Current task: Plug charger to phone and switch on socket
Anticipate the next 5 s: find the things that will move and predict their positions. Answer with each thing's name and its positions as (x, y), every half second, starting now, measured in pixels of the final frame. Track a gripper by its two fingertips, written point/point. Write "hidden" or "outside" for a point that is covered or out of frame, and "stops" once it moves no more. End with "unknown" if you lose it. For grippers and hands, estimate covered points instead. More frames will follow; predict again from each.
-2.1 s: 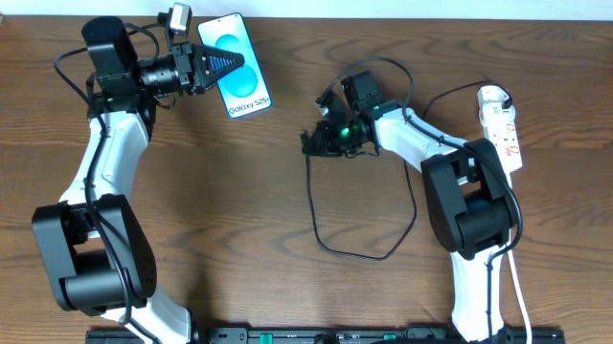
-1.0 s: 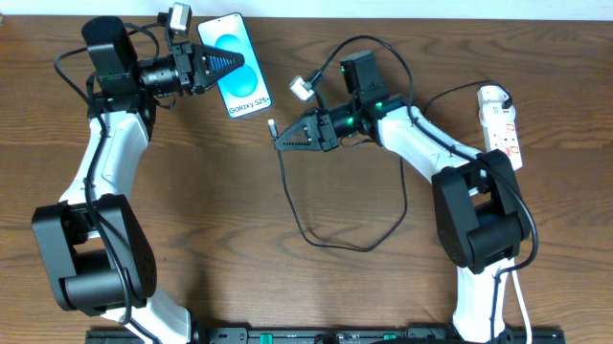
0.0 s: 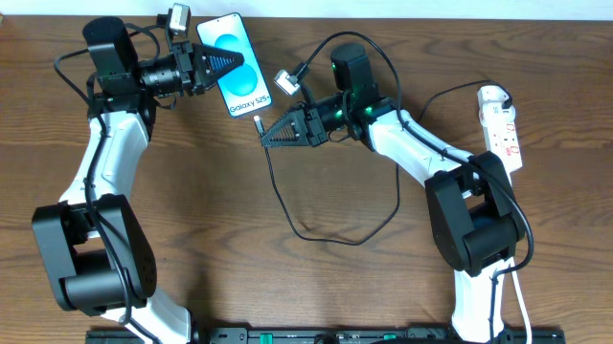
robot's right gripper: (260, 143)/(260, 143) (256, 146)/(256, 146) (255, 146)/(255, 146) (254, 144)/(254, 144) (256, 142)/(256, 142) (261, 138)/(261, 138) (254, 140)/(254, 140) (254, 139)/(254, 139) (254, 137)/(254, 137) (259, 130)/(259, 130) (266, 128)/(261, 122)

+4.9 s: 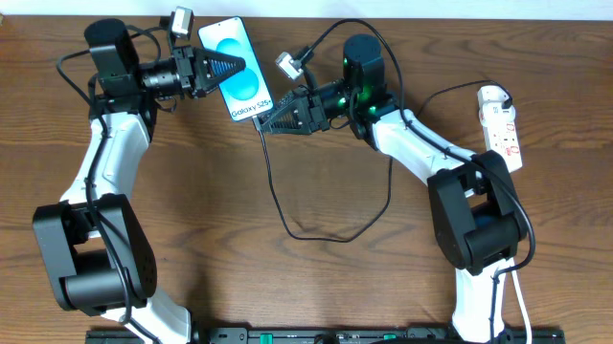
Galaxy smartphone: (236, 69) (237, 72) (237, 85) (240, 105) (242, 117) (240, 122) (239, 128) (240, 136) (238, 141) (233, 143) (229, 143)
black charging cable: (383, 211) (383, 211) (386, 212) (394, 220) (399, 223) stops
robot's left gripper: (246, 69)/(246, 68) (245, 70)/(245, 70) (246, 88)/(246, 88) (248, 104)/(248, 104) (247, 111)/(247, 111) (245, 116)/(245, 115) (242, 127)/(243, 126) (240, 136)/(243, 132) (238, 137)/(246, 125) (228, 141)/(240, 124) (214, 142)/(229, 124)
robot's right gripper: (263, 128)/(260, 123) (268, 131)/(261, 123) (283, 121)/(288, 121) (289, 124)/(303, 122) stops

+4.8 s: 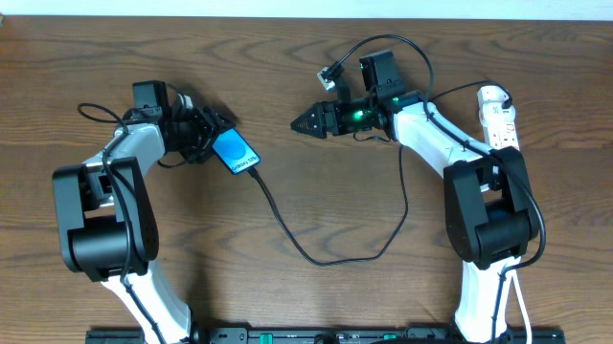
robot's left gripper: (219, 143)/(233, 124) (210, 144)/(225, 126) (200, 149)/(218, 130) (186, 155)/(208, 138) (164, 118)/(200, 98) stops
robot's right gripper: (290, 126)/(306, 124) (290, 126)/(306, 124) (290, 126)/(306, 124) (293, 128)/(304, 126) (366, 95)/(370, 94) (511, 90)/(515, 92) (536, 113)/(536, 113) (530, 126)/(530, 126) (521, 123)/(521, 123) (514, 119)/(514, 119) (510, 123)/(510, 123)

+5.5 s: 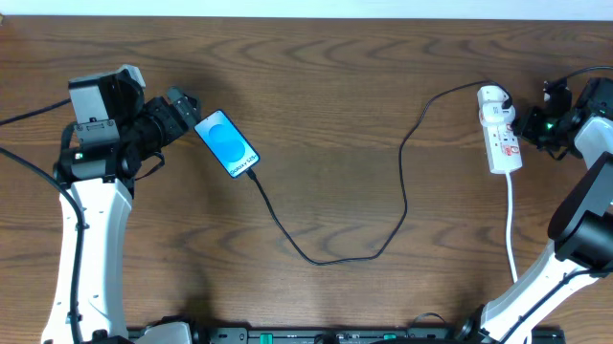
robot's right gripper: (510, 125)/(510, 125) (508, 123)/(508, 123) (507, 123)/(507, 123) (507, 123)/(507, 123) (506, 125)/(506, 125) (505, 127)/(505, 127) (509, 122)/(509, 122) (506, 128)/(506, 128) (502, 130)/(504, 131) (544, 90)/(551, 93) (457, 130)/(503, 127)

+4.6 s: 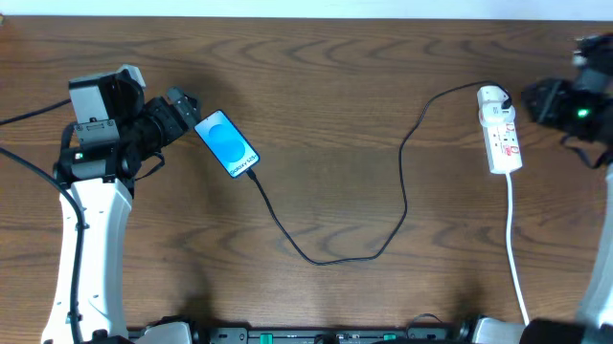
robot's left gripper: (164, 118)/(200, 97) (164, 118)/(200, 98) (164, 118)/(200, 98) (164, 118)/(200, 98) (164, 118)/(200, 98) (164, 118)/(200, 98) (164, 118)/(200, 98) (164, 118)/(200, 98) (165, 121)/(201, 100) (148, 124)/(191, 110) (151, 142)/(201, 146)
robot's right gripper: (524, 92)/(533, 95) (456, 137)/(503, 134) (460, 143)/(509, 141) (488, 144)/(551, 142) (493, 165)/(560, 166) (474, 181)/(535, 183) (457, 195)/(512, 195) stops

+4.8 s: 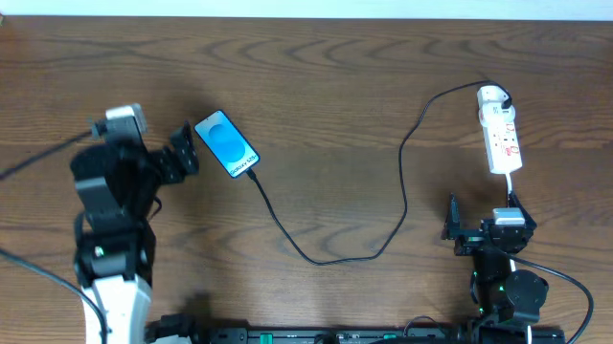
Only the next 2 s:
robot's left gripper: (140, 129)/(189, 125) (161, 163)/(212, 173) (161, 185)/(211, 193) (155, 191)/(207, 198) (154, 191)/(206, 197)

